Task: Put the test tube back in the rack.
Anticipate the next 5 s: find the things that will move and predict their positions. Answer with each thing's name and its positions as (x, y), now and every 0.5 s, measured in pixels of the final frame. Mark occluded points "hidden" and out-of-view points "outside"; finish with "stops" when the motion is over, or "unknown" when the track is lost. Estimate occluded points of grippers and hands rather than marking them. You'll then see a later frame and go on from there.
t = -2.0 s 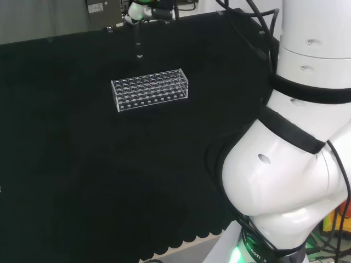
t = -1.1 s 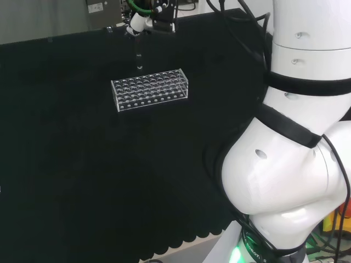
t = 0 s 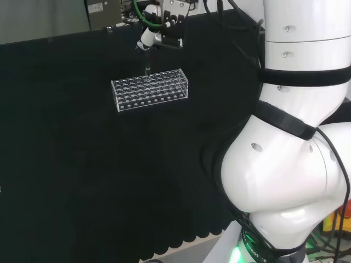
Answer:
clear glass test tube: (148, 65) (147, 65) (147, 65) (147, 65) (146, 65) (146, 64) (145, 63) (146, 61) (147, 58) stops
robot's hand: (144, 45) (144, 47) (143, 46) (141, 45) (141, 46) (141, 47) (143, 46) (132, 40) (141, 36) (143, 37) (143, 39)

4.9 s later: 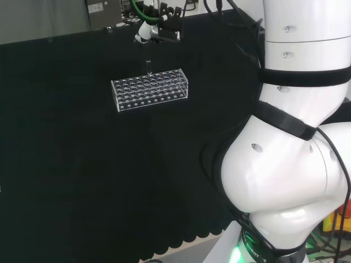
clear glass test tube: (148, 57) (148, 59) (146, 61) (145, 63) (144, 65) (143, 66) (143, 67) (143, 67) (141, 66) (144, 67) (144, 72)
robot's hand: (143, 38) (142, 40) (142, 42) (140, 44) (139, 46) (137, 47) (137, 49) (137, 49) (135, 48) (138, 47) (137, 56)

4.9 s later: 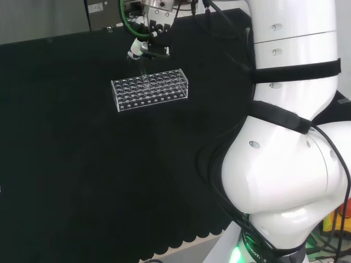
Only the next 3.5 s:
clear glass test tube: (143, 72) (146, 74) (148, 75) (147, 82) (147, 84) (147, 82) (145, 79) (145, 79)
robot's hand: (136, 55) (143, 57) (145, 58) (143, 64) (142, 70) (144, 71) (135, 59) (135, 39)

